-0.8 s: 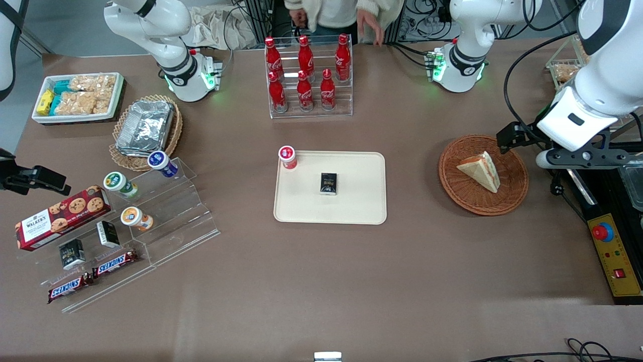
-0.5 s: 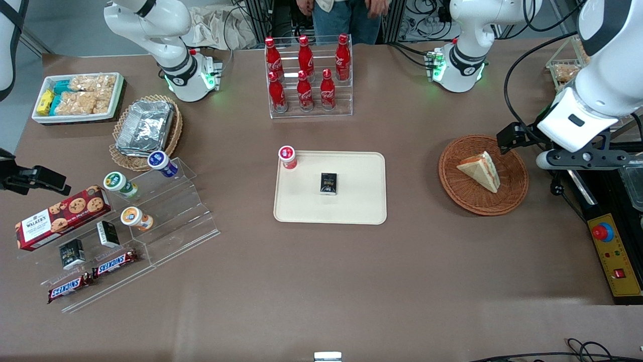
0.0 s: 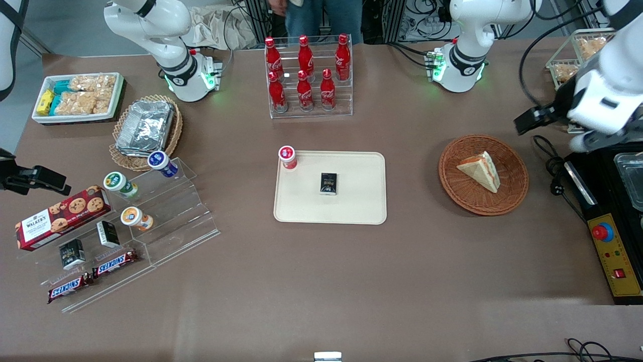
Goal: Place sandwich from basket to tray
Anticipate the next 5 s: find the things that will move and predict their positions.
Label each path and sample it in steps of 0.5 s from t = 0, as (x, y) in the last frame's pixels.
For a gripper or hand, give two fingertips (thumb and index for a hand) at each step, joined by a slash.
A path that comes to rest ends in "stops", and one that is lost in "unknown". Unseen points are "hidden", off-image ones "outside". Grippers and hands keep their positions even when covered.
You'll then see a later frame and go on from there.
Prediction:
triangular sandwich: (481, 171) (481, 171) (481, 171) (481, 171) (481, 171) (481, 169) (481, 167) (480, 164) (423, 161) (378, 174) (368, 184)
hand on the left: (284, 10)/(281, 16) outside (291, 3)/(288, 8) (306, 5)/(302, 10) (299, 12)/(295, 18) (314, 16)/(310, 23) (348, 16)/(344, 23) (382, 17)/(378, 24) (422, 22)/(416, 28) outside outside
gripper: (519, 132)/(558, 120) (535, 99)/(565, 82) (522, 111)/(548, 93) (489, 146)/(509, 127) (476, 162)/(494, 144) (469, 170)/(487, 152) (469, 171)/(482, 159) (469, 152)/(476, 146) (412, 143)/(419, 141) (366, 158)/(371, 158) (362, 166)/(368, 166)

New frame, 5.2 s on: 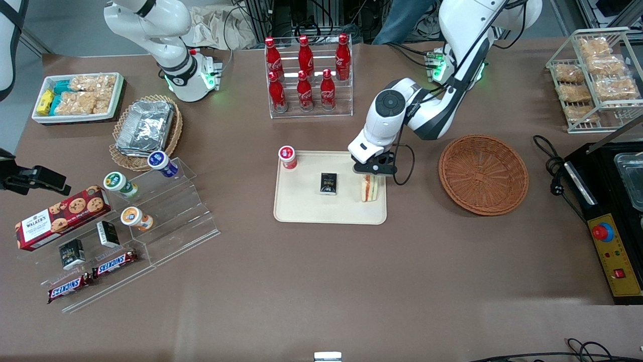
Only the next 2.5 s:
hand on the left: outside outside (327, 9)/(323, 16) (304, 25)/(299, 33) (301, 28)/(297, 36) (318, 23)/(313, 32)
hand on the right: outside (429, 10)/(433, 16) (409, 24)/(413, 30) (386, 12)/(390, 18) (380, 6)/(384, 11) (382, 5)/(386, 10)
gripper: (365, 167)/(370, 168) (372, 171)/(378, 172) (364, 174)/(382, 173) (374, 180)/(403, 173) (414, 180)/(447, 171) (488, 160)/(524, 155)

